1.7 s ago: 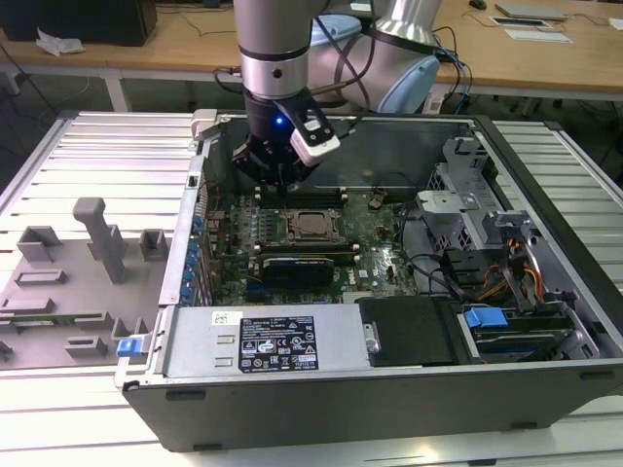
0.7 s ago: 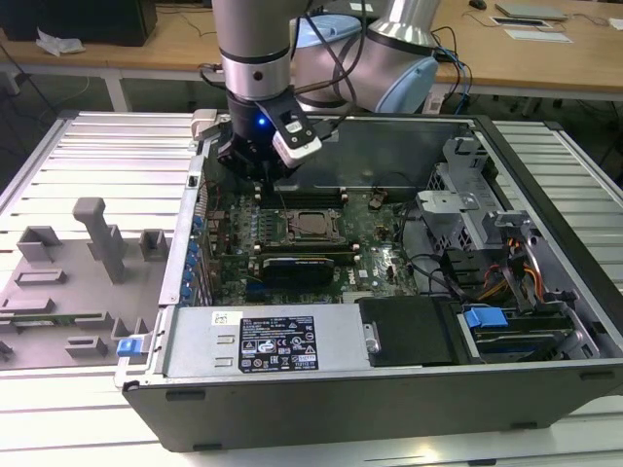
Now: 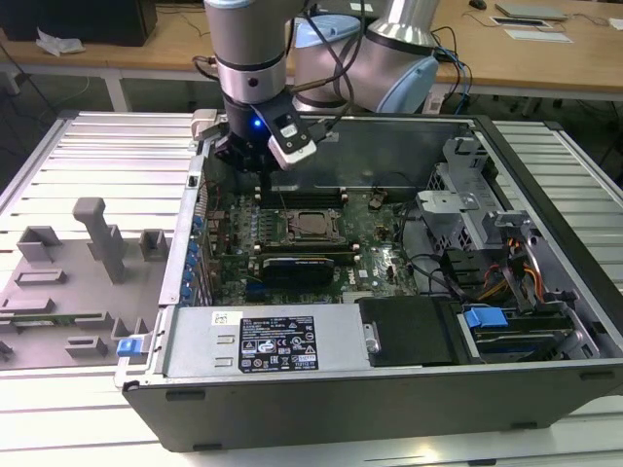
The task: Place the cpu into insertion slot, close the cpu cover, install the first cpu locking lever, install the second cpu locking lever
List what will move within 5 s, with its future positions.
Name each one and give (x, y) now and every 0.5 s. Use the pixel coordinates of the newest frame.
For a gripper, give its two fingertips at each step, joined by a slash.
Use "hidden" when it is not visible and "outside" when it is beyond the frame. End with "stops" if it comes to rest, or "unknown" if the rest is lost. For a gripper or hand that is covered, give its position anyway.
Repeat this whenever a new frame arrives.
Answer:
metal CPU locking lever: (282, 199) (283, 199) (285, 199) (292, 199) (304, 201) stops
gripper: (267, 187)/(266, 187) (268, 184)/(268, 184) (279, 184)/(278, 184) (289, 184)/(289, 184) (302, 184)/(302, 184) (307, 184)/(306, 184) (310, 185)/(310, 185) (314, 188)/(314, 188) (314, 195)/(314, 195) stops

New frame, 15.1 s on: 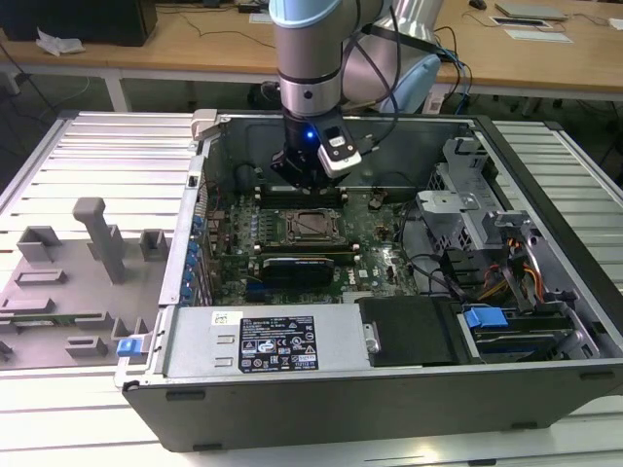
gripper: (316, 205)/(316, 205) (317, 212)/(317, 212) (318, 219)/(317, 219) (315, 222)/(314, 222) (314, 222)/(314, 222) (314, 222)/(314, 222) (314, 220)/(314, 220) (315, 212)/(314, 212) stops

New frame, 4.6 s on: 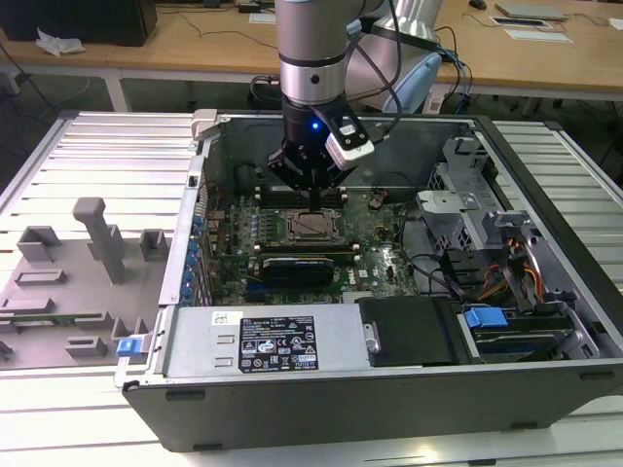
gripper: (315, 208)/(315, 208) (315, 208)/(315, 208) (315, 208)/(315, 208) (316, 211)/(315, 211) (316, 214)/(316, 214) (316, 217)/(316, 217) (317, 219)/(316, 219) (317, 222)/(317, 222) (317, 228)/(317, 228) (315, 227)/(314, 227) (312, 231)/(312, 231)

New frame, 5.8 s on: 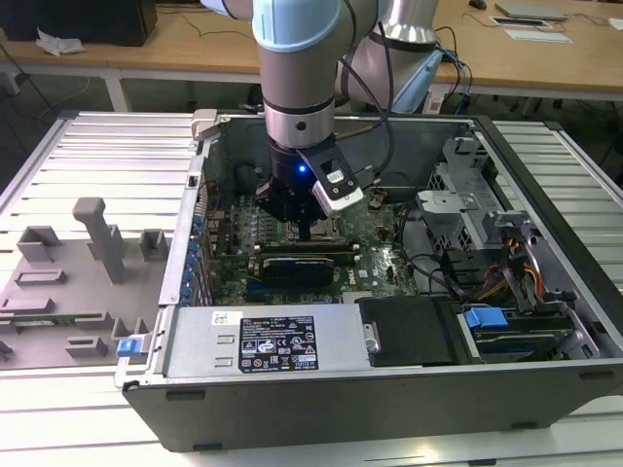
gripper: (305, 237)/(305, 237) (305, 237)/(304, 237) (303, 238)/(303, 238) (303, 239)/(302, 239) (303, 240)/(302, 240) (299, 239)/(299, 239) (294, 238)/(293, 238) (289, 239)/(288, 240) stops

